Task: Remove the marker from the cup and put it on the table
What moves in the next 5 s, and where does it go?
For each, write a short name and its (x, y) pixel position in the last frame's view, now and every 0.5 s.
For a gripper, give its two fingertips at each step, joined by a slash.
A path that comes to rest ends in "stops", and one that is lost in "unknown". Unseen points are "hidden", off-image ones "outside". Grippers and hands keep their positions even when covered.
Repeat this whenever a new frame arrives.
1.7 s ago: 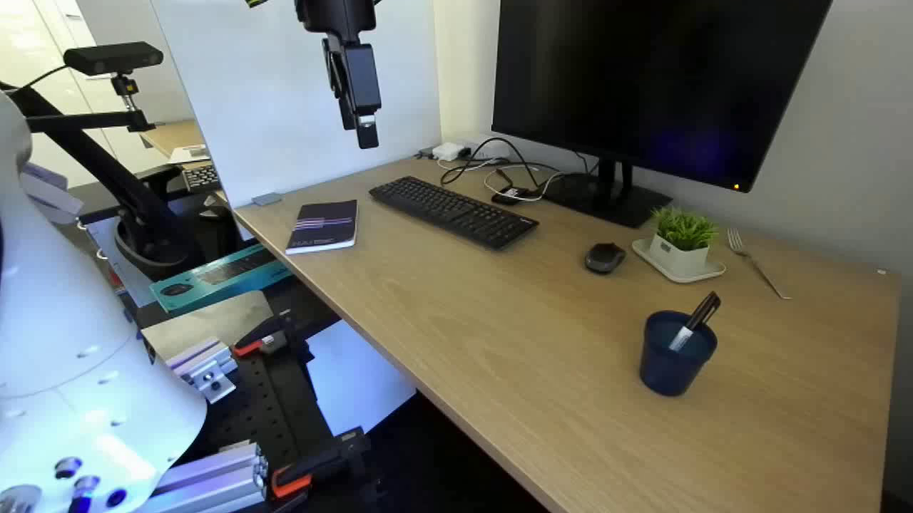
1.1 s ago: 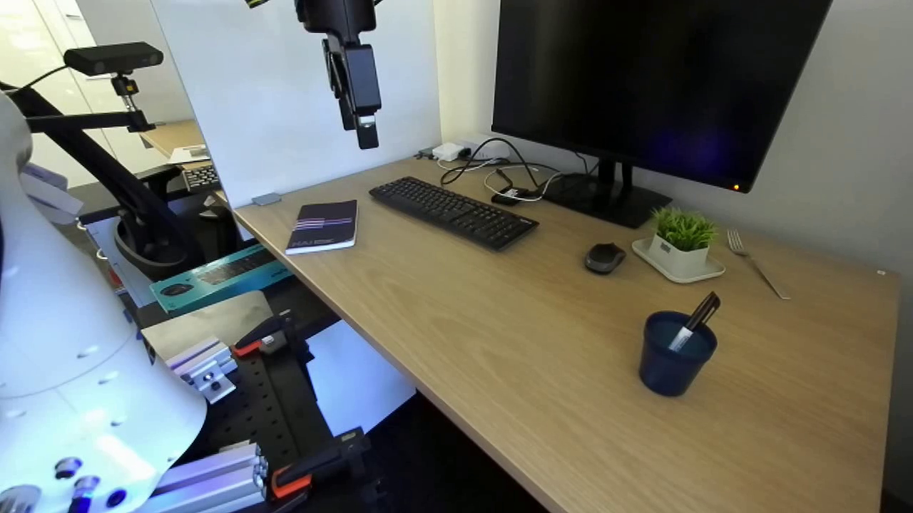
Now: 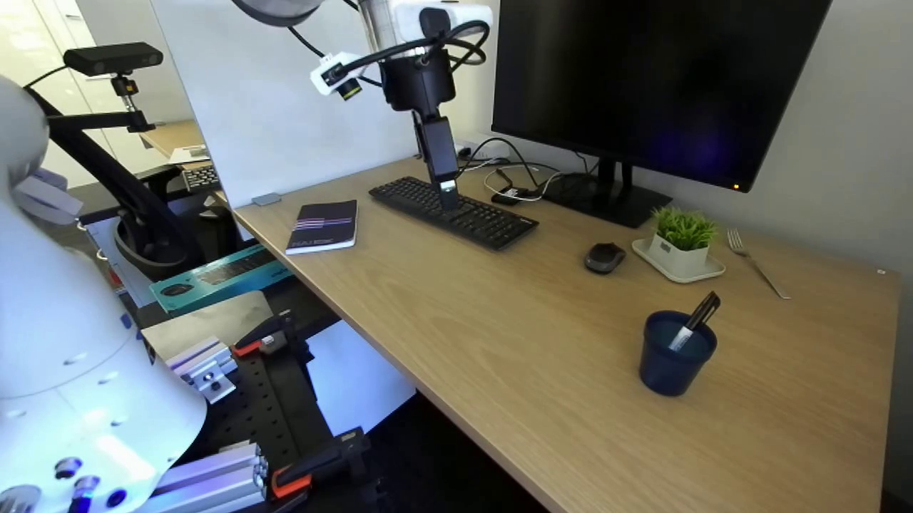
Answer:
gripper: (455, 206)/(442, 187) (515, 215)/(510, 203) (561, 220)/(558, 211) (614, 253)/(603, 243) (633, 267)/(616, 259) (654, 290)/(635, 280) (673, 306)/(654, 295) stops

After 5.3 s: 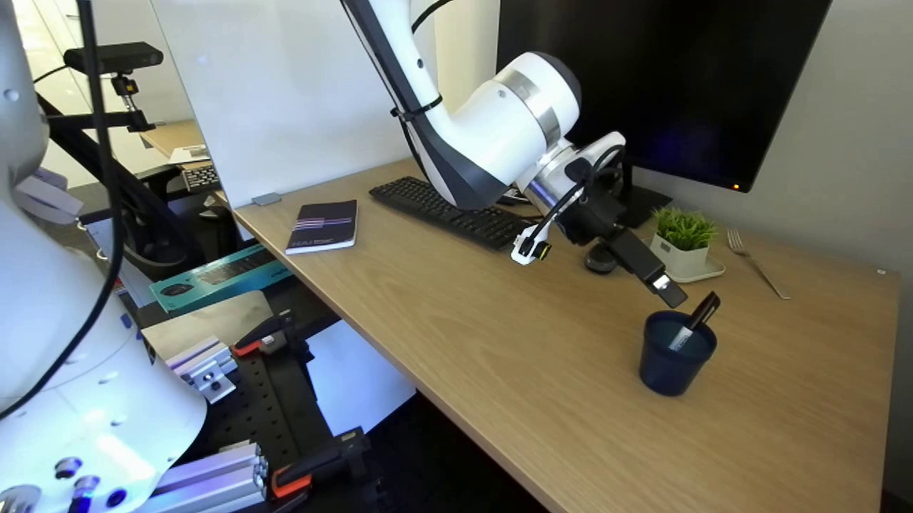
white marker with black cap: (685, 333) (685, 333) (685, 333) (687, 333) (701, 328) (723, 309) (727, 273) (685, 251) (612, 273) (559, 279) (528, 265)
gripper: (677, 300)/(657, 289) (709, 309)/(687, 298) (720, 323)/(699, 311) (721, 324)/(712, 318) (729, 317)/(725, 314) (763, 290)/(758, 288) (780, 255)/(774, 253) (716, 207)/(708, 206) (628, 250)/(620, 248) (585, 262)/(578, 261) (545, 256)/(538, 255)

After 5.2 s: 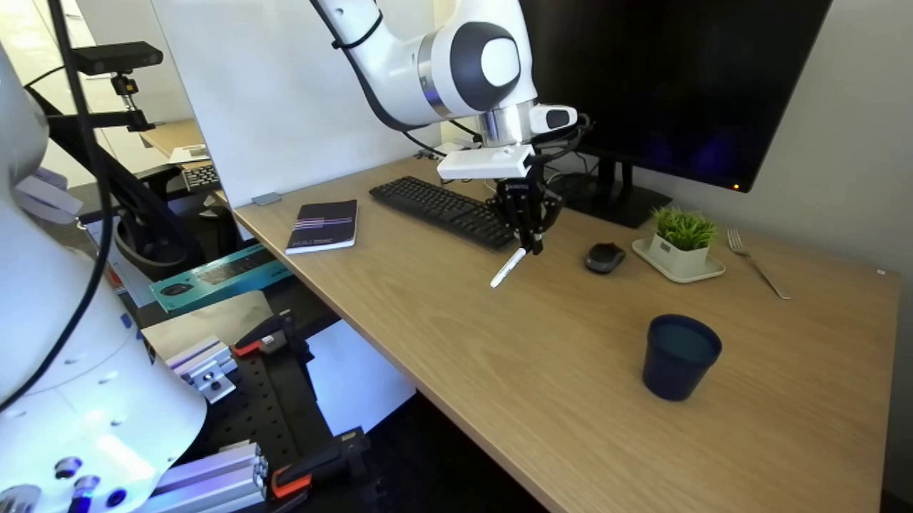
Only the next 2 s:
white marker with black cap: (515, 259) (496, 262) (494, 278) stops
gripper: (538, 251)/(531, 250) (513, 265)/(507, 264) (527, 272)/(511, 268) (553, 264)/(518, 257) (570, 233)/(531, 228)

